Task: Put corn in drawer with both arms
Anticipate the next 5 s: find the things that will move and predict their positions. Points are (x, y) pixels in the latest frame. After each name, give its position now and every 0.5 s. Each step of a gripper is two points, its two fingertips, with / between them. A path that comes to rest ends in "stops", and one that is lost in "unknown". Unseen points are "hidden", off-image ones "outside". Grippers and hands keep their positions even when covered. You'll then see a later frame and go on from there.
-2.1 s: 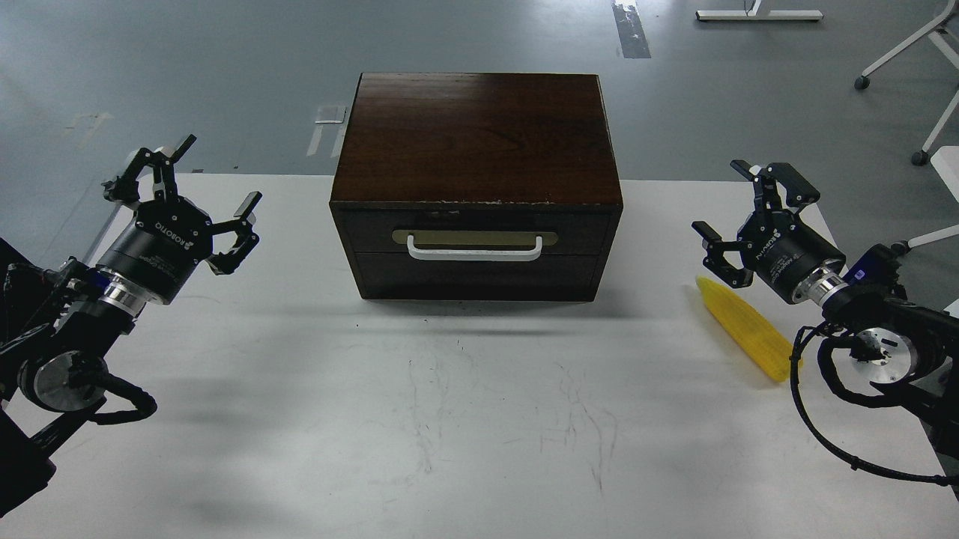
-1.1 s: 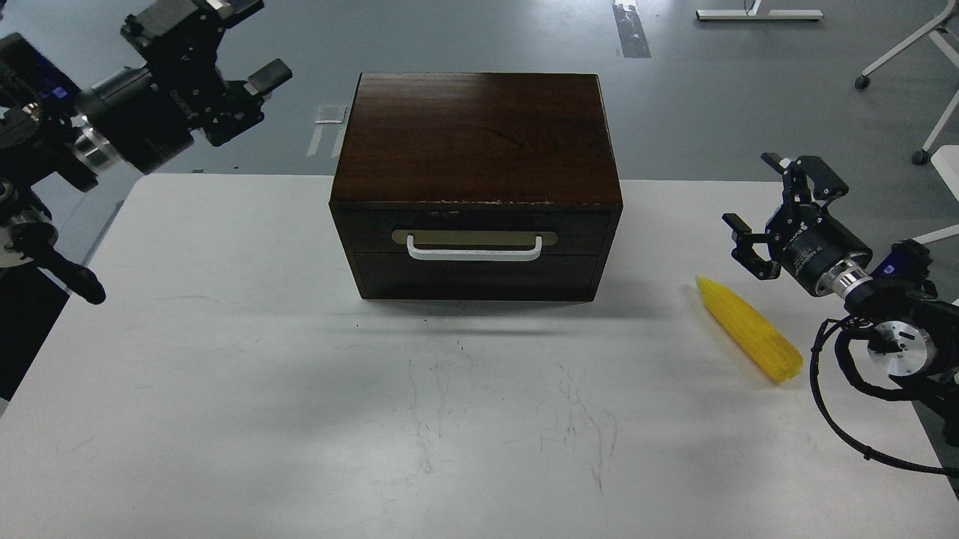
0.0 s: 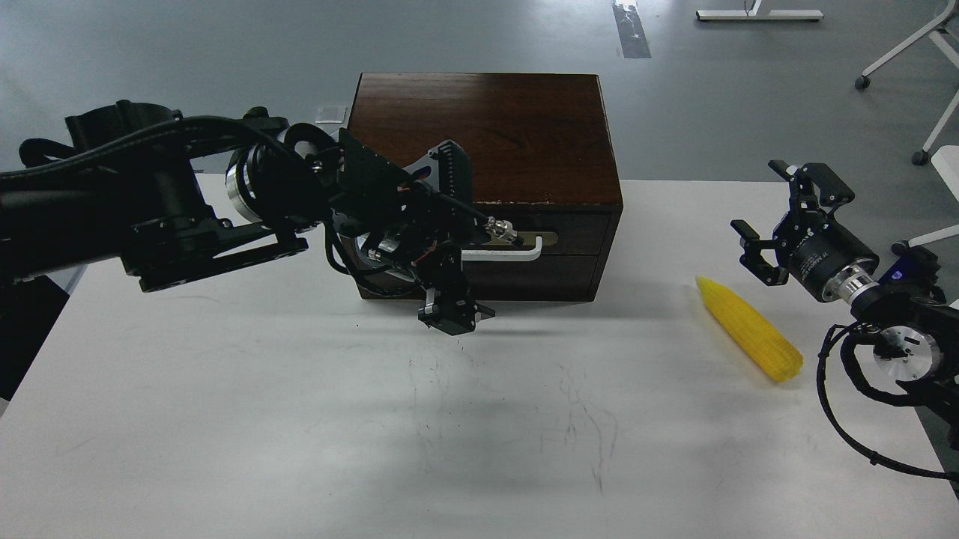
wooden drawer with white handle: (475, 234) (475, 234) (475, 234) (475, 238) (476, 253) (476, 266) (476, 271) (481, 268) (479, 271) (477, 276) (477, 280)
robot's left gripper: (483, 311)/(478, 243) (463, 311)/(456, 247) (465, 317)/(459, 252) (473, 333)/(470, 269) (485, 372)/(490, 303) (475, 405)/(485, 331) (474, 412)/(484, 339) (474, 399)/(487, 328) (477, 396)/(496, 325) (476, 400)/(500, 328) (530, 372)/(545, 289)
robot's right gripper: (775, 165)/(738, 220) (776, 170)/(740, 224) (777, 173)/(741, 227) (777, 174)/(740, 227) (777, 175)/(740, 229) (777, 182)/(741, 235) (776, 184)/(740, 237) (774, 189)/(739, 242) (774, 195)/(739, 248) stops

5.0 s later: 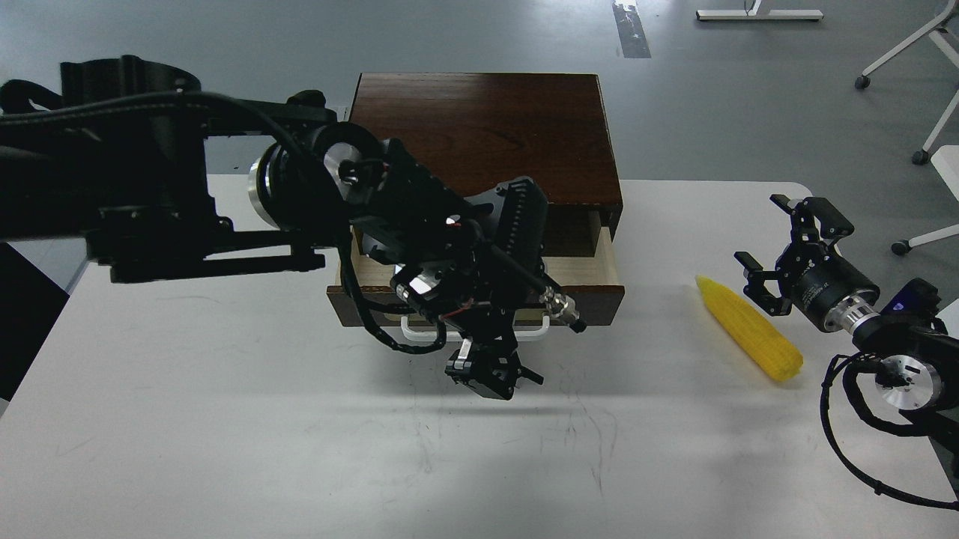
yellow corn cob: (751, 329) (751, 329) (751, 329) (751, 329) (751, 329) (740, 246) (705, 161) (570, 127) (485, 207) (476, 238) (483, 250)
robot's left gripper: (532, 369)/(546, 286) (552, 131)/(519, 143) outside/(288, 79) (167, 37)/(239, 103) (170, 35)/(243, 100) (169, 29)/(244, 95) (165, 24)/(241, 91) (155, 16)/(234, 83) (154, 20)/(232, 87) stops
robot's right gripper: (776, 198)/(741, 251) (786, 191)/(750, 244) (772, 186)/(764, 241) (760, 271)/(806, 275) (751, 329)/(792, 314) (766, 340)/(766, 340) (741, 154)/(741, 154) (570, 150)/(570, 150) (512, 217)/(512, 217) (510, 251)/(511, 242) (514, 270)/(518, 243)

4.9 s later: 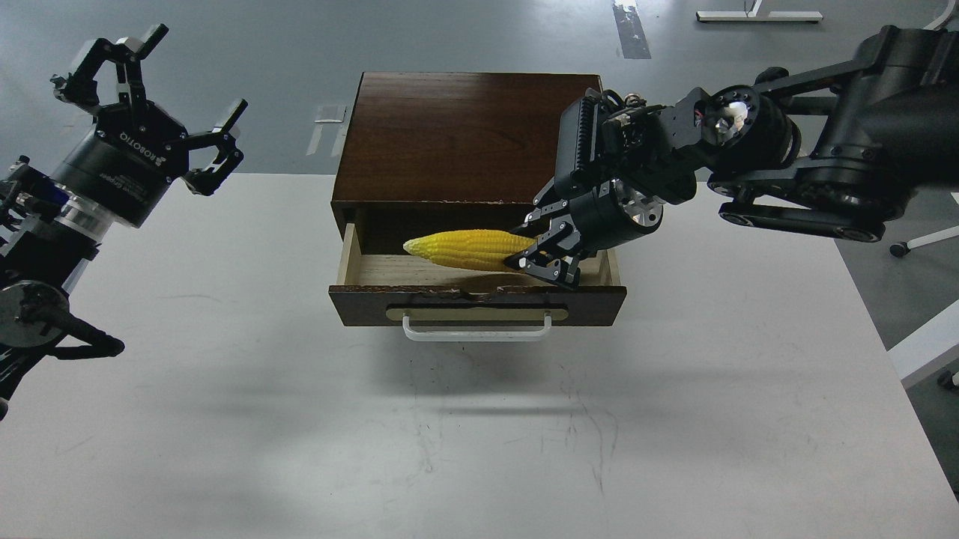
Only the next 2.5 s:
yellow corn cob: (482, 250) (487, 254) (501, 268) stops
robot's left gripper: (149, 22)/(228, 90) (146, 22)/(226, 89) (149, 22)/(229, 90) (150, 22)/(230, 89) (170, 43)/(246, 108) (186, 64)/(259, 125)
robot's right gripper: (514, 269)/(518, 243) (514, 274)/(520, 239) (515, 277)/(521, 234) (472, 209)/(501, 151) outside/(636, 44) (759, 90)/(721, 150)

